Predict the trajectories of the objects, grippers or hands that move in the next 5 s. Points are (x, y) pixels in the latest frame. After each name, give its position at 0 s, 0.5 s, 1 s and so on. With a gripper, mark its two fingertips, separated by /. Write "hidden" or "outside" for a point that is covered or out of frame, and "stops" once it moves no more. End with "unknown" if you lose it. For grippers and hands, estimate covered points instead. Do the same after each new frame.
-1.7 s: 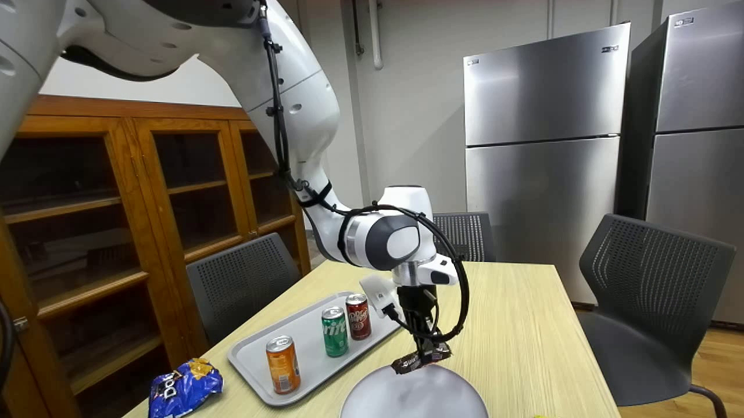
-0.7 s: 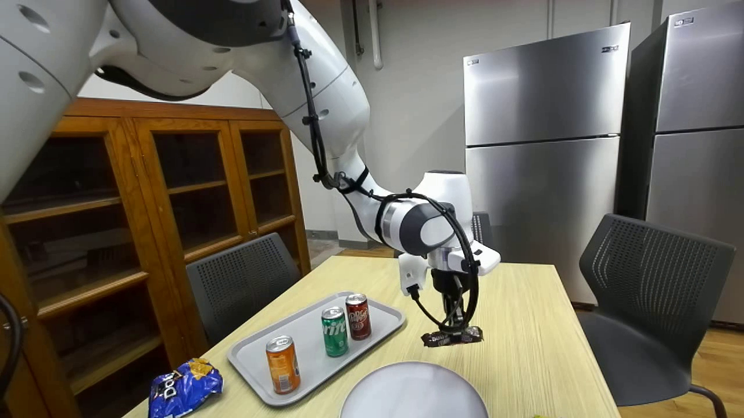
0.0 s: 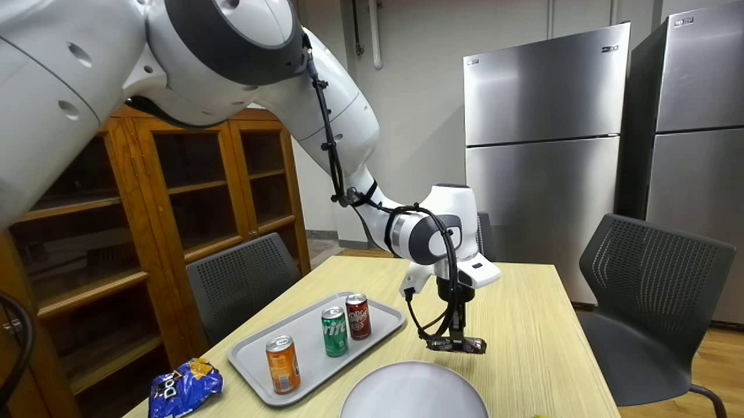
gripper: (459, 350)/(459, 346) (460, 356)/(460, 350) (459, 352)/(459, 333) (457, 336)/(446, 314) (446, 328)/(425, 309) (446, 328)/(424, 309) (435, 312)/(413, 295) (407, 299)/(388, 282) (386, 295)/(368, 279) (372, 298)/(353, 284) (369, 305)/(350, 291)

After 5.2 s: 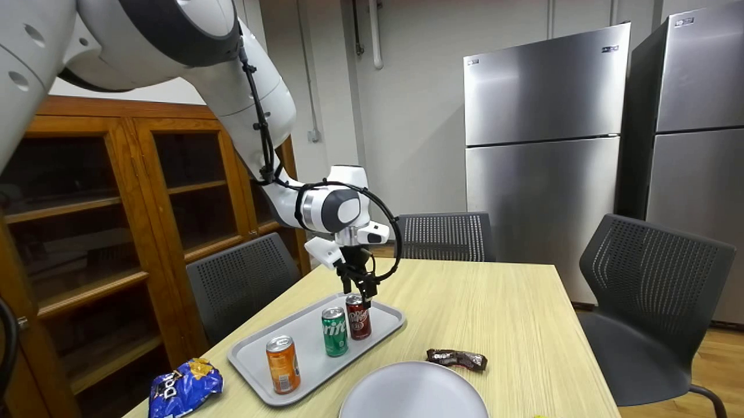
dark red Dr Pepper can: (358, 317) (358, 317) (358, 317) (358, 317) (368, 304) (381, 297) (402, 308) (425, 324) (435, 338) (438, 351) (438, 361)
gripper: (368, 307)/(349, 293) (367, 310)/(348, 297) (366, 312)/(351, 302) (366, 312)/(353, 303) (374, 295)/(360, 288) (390, 291)/(374, 283) (411, 303)/(394, 294) (436, 320)/(418, 309) (449, 335)/(430, 322) (449, 347)/(430, 333) (449, 358)/(430, 343)

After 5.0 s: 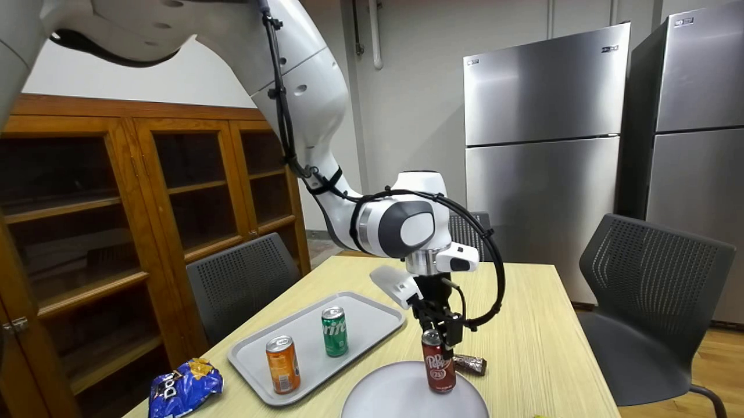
gripper: (449, 358)/(430, 343) (453, 357)/(427, 337) (457, 331)/(429, 312) (438, 303)/(410, 287) (404, 295)/(379, 279) (372, 297)/(348, 281) (357, 304)/(332, 288) (357, 305)/(332, 289) (346, 310)/(321, 296) (345, 314)/(319, 302) (349, 316)/(323, 304)

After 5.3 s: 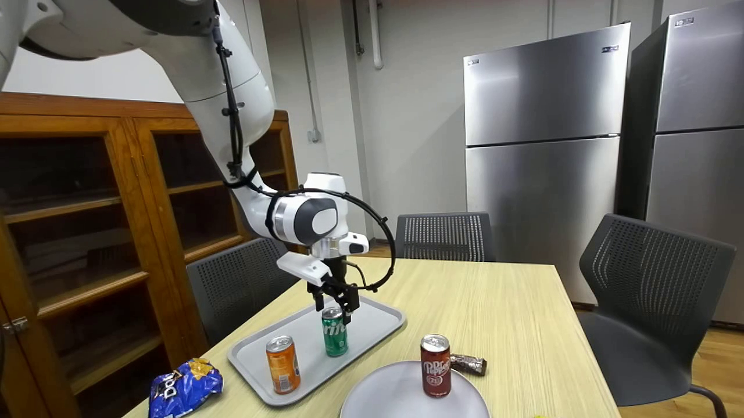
green Sprite can: (335, 332) (335, 332) (335, 332) (343, 325) (351, 320) (359, 333) (372, 348) (395, 365) (412, 383) (419, 399) (421, 409)
gripper: (347, 322)/(321, 310) (346, 328)/(321, 317) (343, 328)/(325, 321) (347, 320)/(329, 313) (360, 318)/(342, 308) (366, 331)/(349, 319) (379, 346)/(361, 332) (405, 367)/(385, 350) (422, 383)/(401, 362) (425, 402)/(406, 379) (430, 415)/(410, 390)

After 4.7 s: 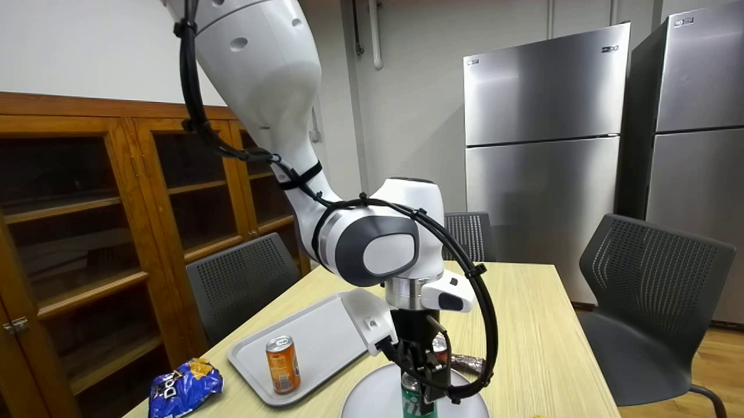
gripper: (427, 410)/(407, 386) (434, 414)/(410, 383) (438, 390)/(407, 358) (420, 345)/(388, 320) (377, 315)/(344, 298) (340, 310)/(308, 295) (338, 310)/(306, 295) (324, 305)/(292, 292) (309, 299)/(275, 289) (305, 314)/(269, 308) (307, 325)/(271, 322)

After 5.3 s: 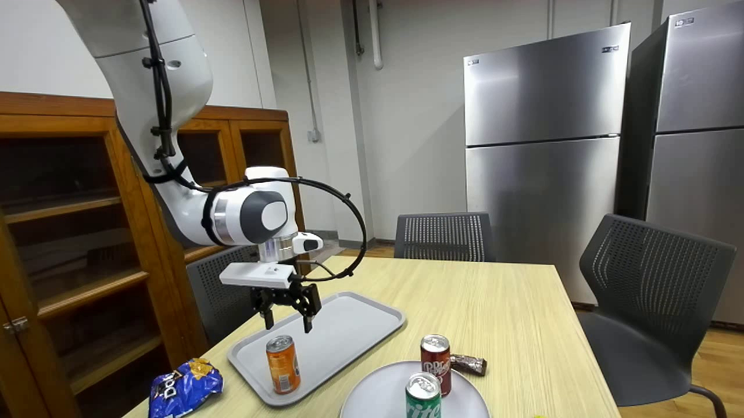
gripper: (308, 329)/(272, 327) (307, 336)/(271, 334) (303, 345)/(266, 343) (302, 347)/(265, 347) (300, 352)/(262, 351) (298, 351)/(260, 351) (298, 352)/(260, 352) (298, 354)/(260, 353) (294, 357)/(267, 357) (294, 356)/(269, 356) (311, 341)/(286, 340)

